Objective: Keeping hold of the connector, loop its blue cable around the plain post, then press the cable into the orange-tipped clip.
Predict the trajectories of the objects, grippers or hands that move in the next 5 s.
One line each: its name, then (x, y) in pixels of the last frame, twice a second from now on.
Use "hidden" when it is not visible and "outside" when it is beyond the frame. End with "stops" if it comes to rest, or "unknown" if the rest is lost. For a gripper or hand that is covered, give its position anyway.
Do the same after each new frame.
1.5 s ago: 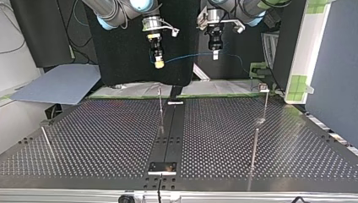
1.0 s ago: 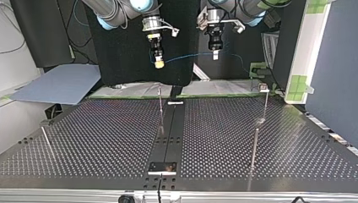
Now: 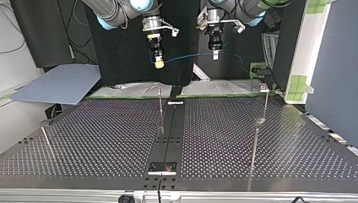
blue cable with connector: (199, 54) (199, 54) (199, 54) (199, 54) (199, 54) (199, 54) (199, 54) (200, 54) (201, 53) (202, 51) (203, 47)
robot's left gripper: (215, 59) (215, 59) (215, 59) (215, 59) (215, 59) (215, 59) (215, 59) (215, 59) (216, 59) (216, 58) (220, 48)
robot's right gripper: (160, 64) (160, 64) (160, 64) (160, 64) (160, 64) (160, 64) (160, 64) (160, 64) (164, 58) (164, 55) (164, 55)

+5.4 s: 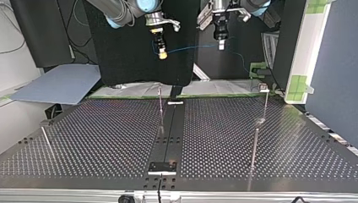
blue cable with connector: (204, 47) (201, 56) (201, 65) (204, 76) (210, 84) (219, 94) (225, 108) (231, 123) (234, 136) (236, 144) (234, 141)
robot's left gripper: (221, 49) (219, 57) (226, 65) (235, 73) (243, 86) (257, 96) (275, 114) (292, 140) (308, 160) (299, 169) (291, 164)
robot's right gripper: (163, 55) (158, 62) (152, 77) (148, 85) (159, 91) (164, 101) (164, 112) (168, 120) (165, 131) stops

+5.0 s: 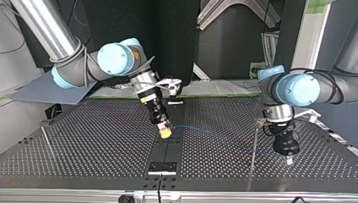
blue cable with connector: (234, 141) (233, 140) (233, 136) (233, 134) (232, 133) (231, 132) (230, 131) (228, 129) (226, 127) (223, 125) (219, 122)
robot's left gripper: (291, 164) (283, 155) (278, 149) (273, 146) (274, 145) (271, 144) (267, 138) (266, 132) (265, 133) (263, 136) (266, 135)
robot's right gripper: (167, 131) (169, 128) (177, 117) (185, 109) (187, 104) (187, 97) (184, 90) (182, 86) (178, 82) (172, 73) (165, 68)

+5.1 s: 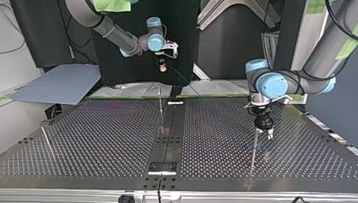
blue cable with connector: (218, 121) (214, 121) (209, 121) (207, 119) (207, 114) (203, 115) (204, 117) (208, 118) (211, 118) stops
robot's left gripper: (266, 135) (266, 135) (269, 134) (270, 132) (269, 131) (267, 131) (269, 127) (266, 124) (264, 122) (248, 121) (248, 119)
robot's right gripper: (164, 67) (157, 65) (150, 69) (142, 70) (140, 55) (133, 60) (136, 63) (143, 63) stops

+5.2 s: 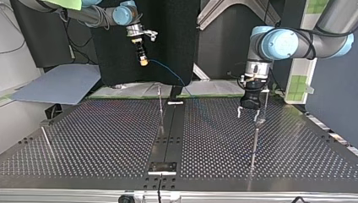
robot's left gripper: (248, 118) (257, 112) (288, 121) (294, 130) (262, 123) (263, 117) (259, 122) (265, 116) (271, 112) (273, 110) (265, 113)

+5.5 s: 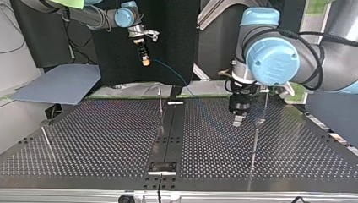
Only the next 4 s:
robot's left gripper: (237, 119) (212, 131) (210, 135) (222, 141) (223, 142) (225, 142) (231, 143) (228, 138) (222, 132)

